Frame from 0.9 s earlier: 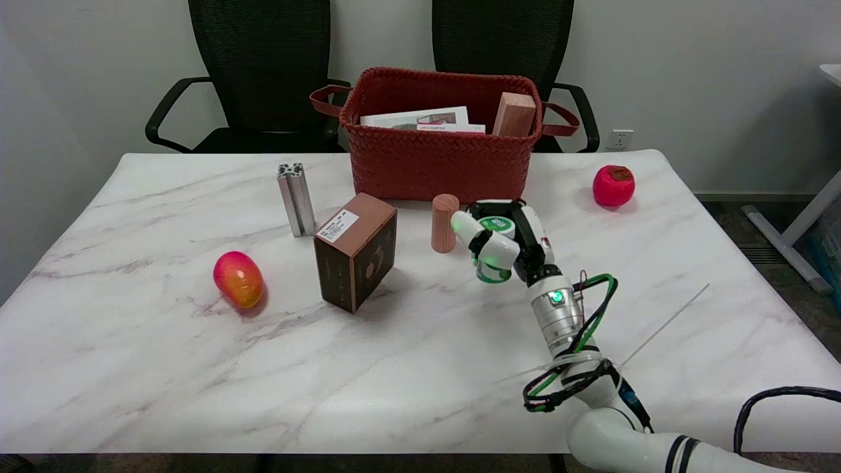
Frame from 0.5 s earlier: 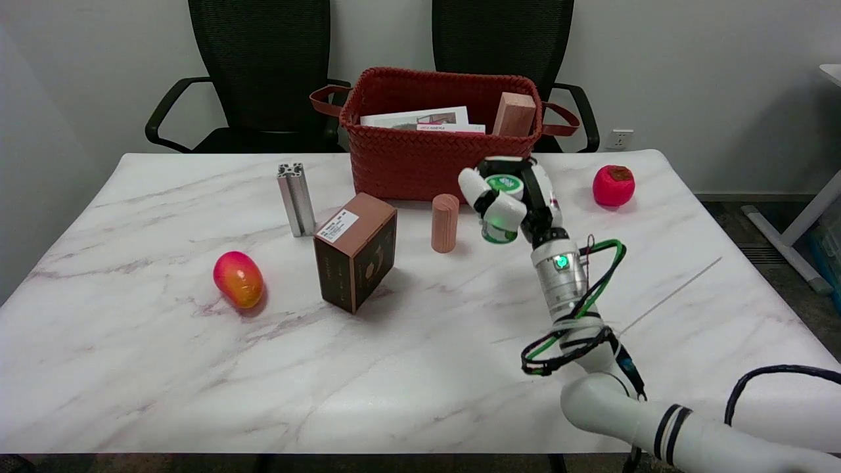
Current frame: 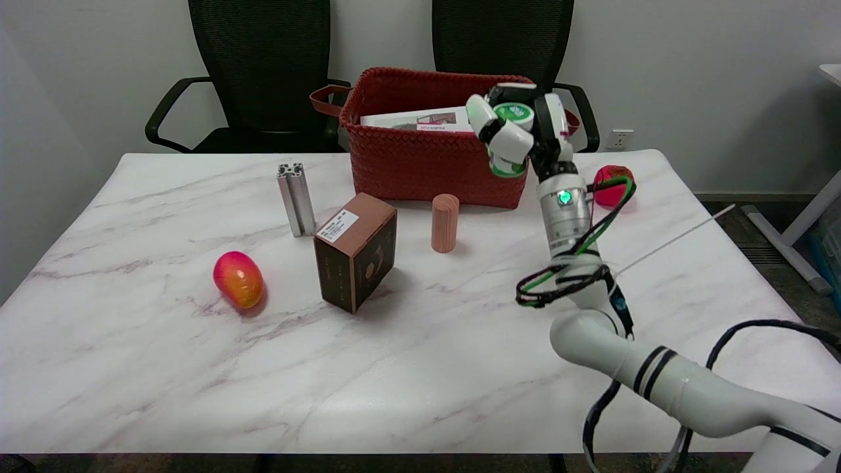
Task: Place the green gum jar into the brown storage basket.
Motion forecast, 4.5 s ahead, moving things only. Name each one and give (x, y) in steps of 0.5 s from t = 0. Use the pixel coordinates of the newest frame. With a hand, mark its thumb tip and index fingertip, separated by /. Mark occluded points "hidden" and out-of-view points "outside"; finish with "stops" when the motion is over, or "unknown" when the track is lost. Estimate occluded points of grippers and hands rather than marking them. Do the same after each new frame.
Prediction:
green gum jar: (510, 141) (506, 88) (495, 72) (507, 84) (522, 100) (518, 130) (516, 143) stops
five-fingered robot hand: (474, 101)/(491, 95) (472, 49)/(486, 43) (460, 37)/(474, 34) (472, 55)/(486, 54) (486, 75)/(503, 71) (468, 85)/(517, 49) (464, 77)/(534, 21) (494, 61)/(573, 2) (555, 89)/(648, 27) (566, 143)/(668, 78)

